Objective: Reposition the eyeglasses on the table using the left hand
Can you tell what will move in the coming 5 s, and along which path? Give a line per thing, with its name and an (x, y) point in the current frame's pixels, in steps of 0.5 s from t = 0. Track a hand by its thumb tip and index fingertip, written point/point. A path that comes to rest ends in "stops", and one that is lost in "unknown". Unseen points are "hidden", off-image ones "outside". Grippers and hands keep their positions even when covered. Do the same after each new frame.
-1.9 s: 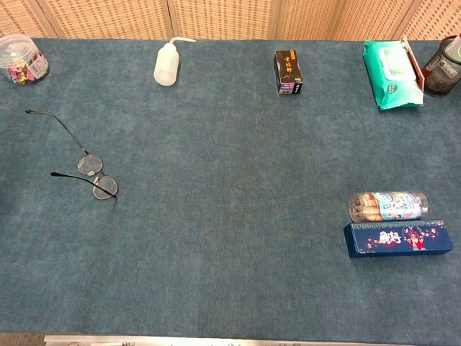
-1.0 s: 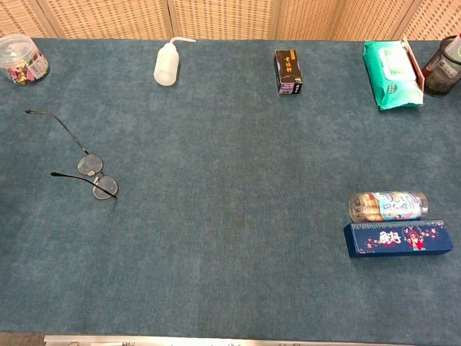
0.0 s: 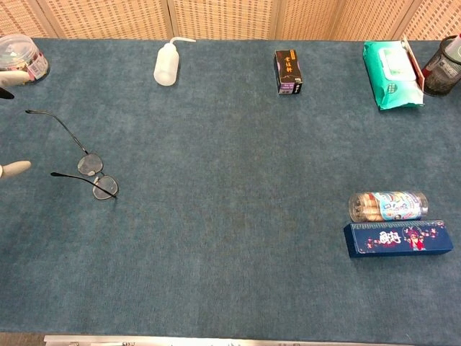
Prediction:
thin-framed eyeglasses: (89, 168) (89, 168) (89, 168) (89, 168) (89, 168) (88, 167) (85, 162) (85, 149) (78, 148) stops
left robot hand: (30, 164)/(30, 76) (44, 175)/(53, 95) (45, 148)/(42, 62) (58, 128)/(56, 37) (74, 120)/(84, 41) (70, 119)/(79, 43) (62, 117)/(68, 44) (42, 116)/(44, 41) (32, 117)/(31, 39) (30, 112)/(24, 27) outside

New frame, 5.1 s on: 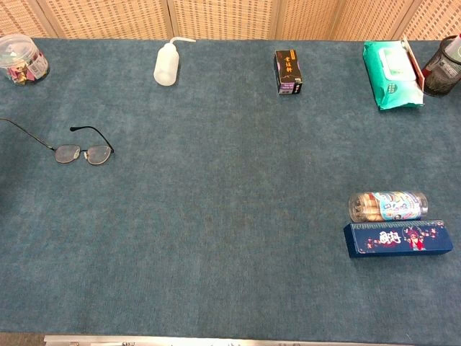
thin-framed eyeglasses: (76, 148) (76, 148) (76, 148) (78, 149) (80, 151) (77, 151) (72, 154) stops
left robot hand: outside outside (14, 110)/(3, 27) (33, 115)/(28, 35) (59, 123)/(61, 47) (76, 131)/(85, 62) (82, 140)/(96, 75) (81, 145)/(95, 81) (68, 132)/(71, 59) (45, 119)/(34, 28) (35, 118)/(24, 16)

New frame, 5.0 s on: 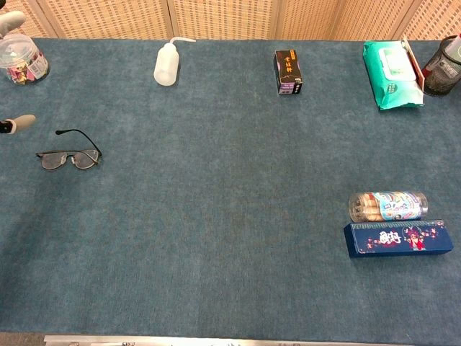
left robot hand: (35, 118)/(24, 16) (79, 126)/(83, 30) (86, 121)/(92, 32) (81, 119)/(83, 32) (75, 119)/(77, 36) (74, 119)/(75, 34) (79, 124)/(81, 33) (81, 126)/(84, 39) (81, 120)/(87, 45) (75, 119)/(79, 46) (62, 120)/(64, 50)

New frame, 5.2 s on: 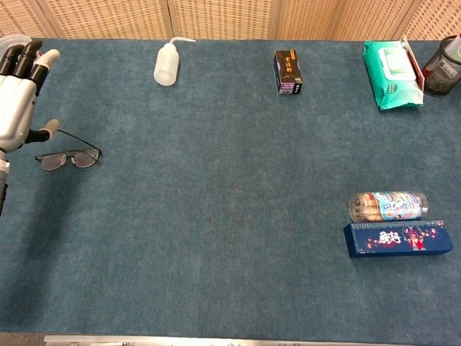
thin-framed eyeglasses: (69, 156) (69, 156) (67, 157) (62, 157) (60, 158) stops
left robot hand: (57, 121)/(58, 52) (50, 126)/(53, 59) (45, 129)/(50, 66) (38, 132)/(45, 70) (36, 137)/(43, 74) (38, 140)/(46, 78) (40, 144)/(48, 83) (36, 139)/(38, 74) (29, 127)/(24, 56) outside outside

